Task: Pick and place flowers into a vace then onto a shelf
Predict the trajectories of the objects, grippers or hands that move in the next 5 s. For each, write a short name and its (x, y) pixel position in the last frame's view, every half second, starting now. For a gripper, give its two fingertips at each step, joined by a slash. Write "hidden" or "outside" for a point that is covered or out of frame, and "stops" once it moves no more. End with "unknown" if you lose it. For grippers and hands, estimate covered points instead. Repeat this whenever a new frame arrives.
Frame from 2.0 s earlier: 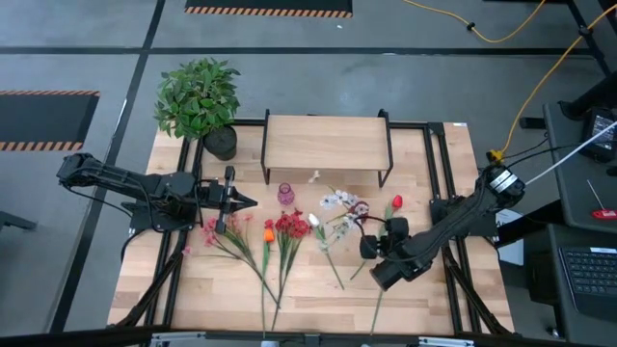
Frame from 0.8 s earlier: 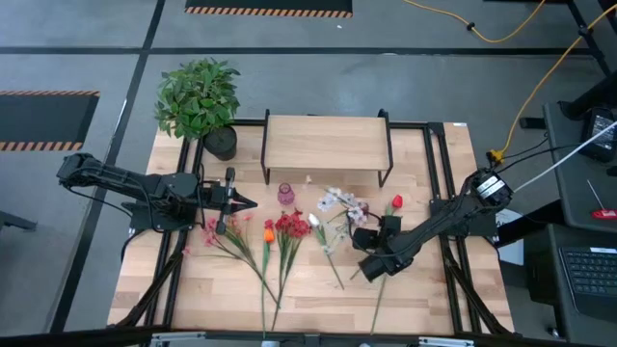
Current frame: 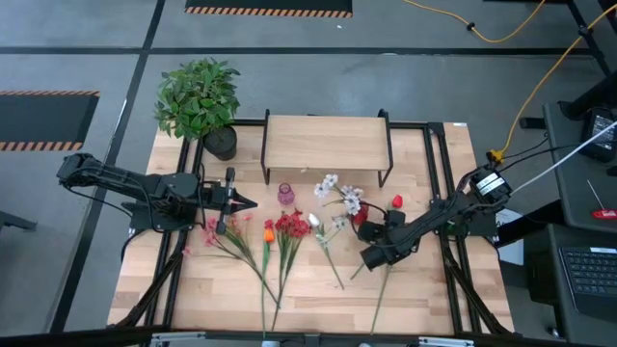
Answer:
red tulip: (385, 227) (387, 228) (389, 228) (391, 228) (389, 212) (385, 190) (389, 177) (389, 173) (384, 181) (384, 179) (400, 186)
robot's right gripper: (380, 230)/(390, 233) (387, 230)/(389, 230) (389, 229)/(389, 229) (392, 232)/(392, 232) (389, 222)/(389, 222) (385, 202)/(385, 202) (391, 186)/(391, 186) (396, 185)/(396, 185) (391, 189)/(391, 189) (384, 186)/(384, 186) (391, 193)/(391, 193)

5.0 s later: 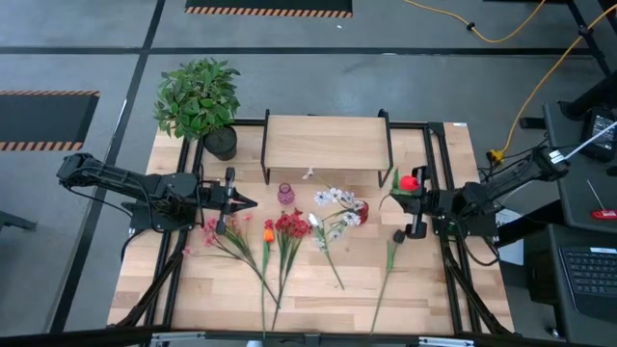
red tulip: (401, 186) (378, 184) (365, 187) (363, 190) (357, 192) (353, 195) (350, 201) stops
robot's right gripper: (392, 192)/(392, 192) (372, 191)/(372, 191) (361, 193)/(361, 193) (363, 195)/(363, 195) (355, 197)/(355, 197) (355, 200)/(355, 197) (355, 205)/(357, 193) (363, 204)/(365, 190) (373, 195)/(374, 185) (373, 190)/(373, 190) (373, 198)/(373, 197)

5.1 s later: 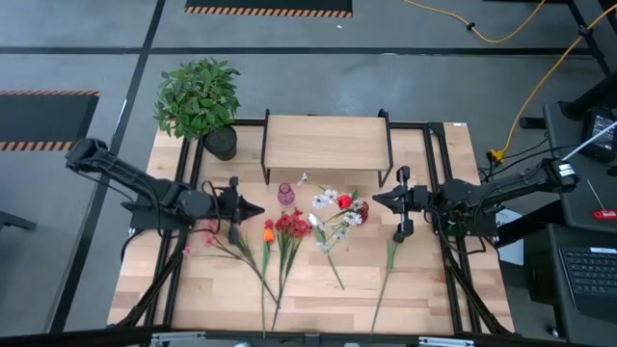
robot's left gripper: (265, 211)/(265, 211) (272, 228)/(272, 228) (260, 242)/(260, 242) (251, 248)/(251, 248) (251, 245)/(251, 246) (249, 246)/(251, 247) (251, 250)/(259, 256) (257, 262)/(265, 268) stops

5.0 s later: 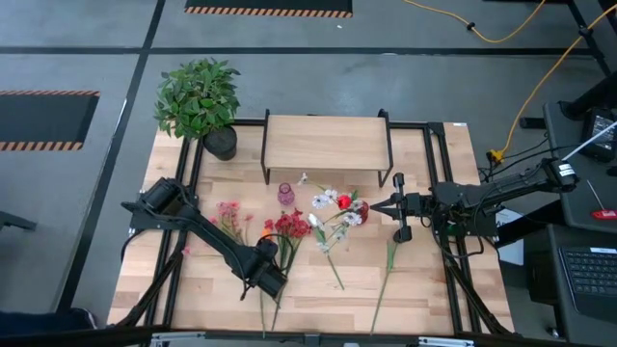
orange tulip: (263, 266) (261, 270) (260, 266) (262, 250) (269, 224) (273, 202) (276, 170) (274, 165) (278, 161) (286, 161) (288, 164)
robot's left gripper: (259, 264)/(266, 270) (260, 270)/(261, 270) (260, 267)/(260, 267) (258, 250)/(259, 250) (267, 222)/(267, 223) (273, 208)/(273, 208) (280, 177)/(280, 178) (281, 168)/(281, 168) (282, 166)/(282, 166) (288, 166)/(288, 167) (288, 169)/(288, 170)

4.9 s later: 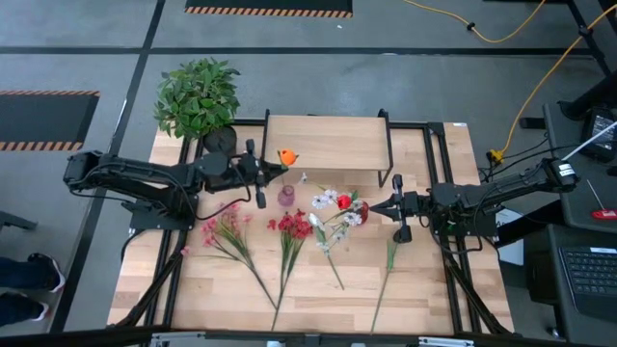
orange tulip: (286, 163) (293, 168) (297, 169) (281, 170) (279, 170) (282, 167) (287, 163) (288, 158) (288, 153) stops
robot's left gripper: (288, 168)/(288, 168) (292, 175)/(292, 176) (296, 176)/(297, 176) (285, 177)/(285, 177) (284, 179)/(285, 182) (282, 174)/(285, 184) (273, 177)/(276, 188) (269, 196)/(270, 200) (266, 230)/(266, 230) (267, 260)/(267, 260) (265, 274)/(265, 274)

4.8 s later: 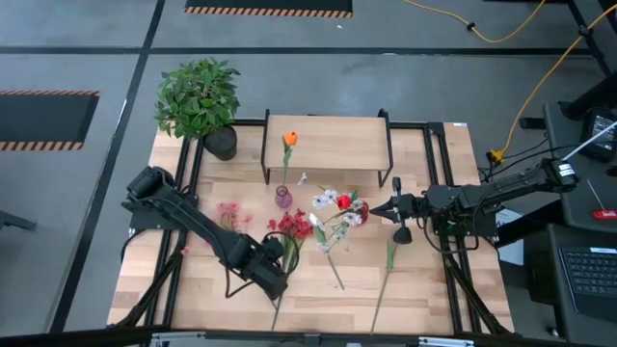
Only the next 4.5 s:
pink flower bunch: (231, 239) (231, 239) (231, 239) (231, 239) (231, 239) (231, 239) (233, 238) (239, 235) (246, 232) (254, 224)
robot's left gripper: (268, 271)/(268, 271) (263, 275)/(264, 276) (259, 275)/(259, 275) (251, 258)/(254, 259) (249, 260)/(258, 260) (247, 266)/(257, 265) (248, 269)/(258, 268) (252, 270)/(258, 270) (253, 270)/(253, 270) (252, 261)/(252, 261)

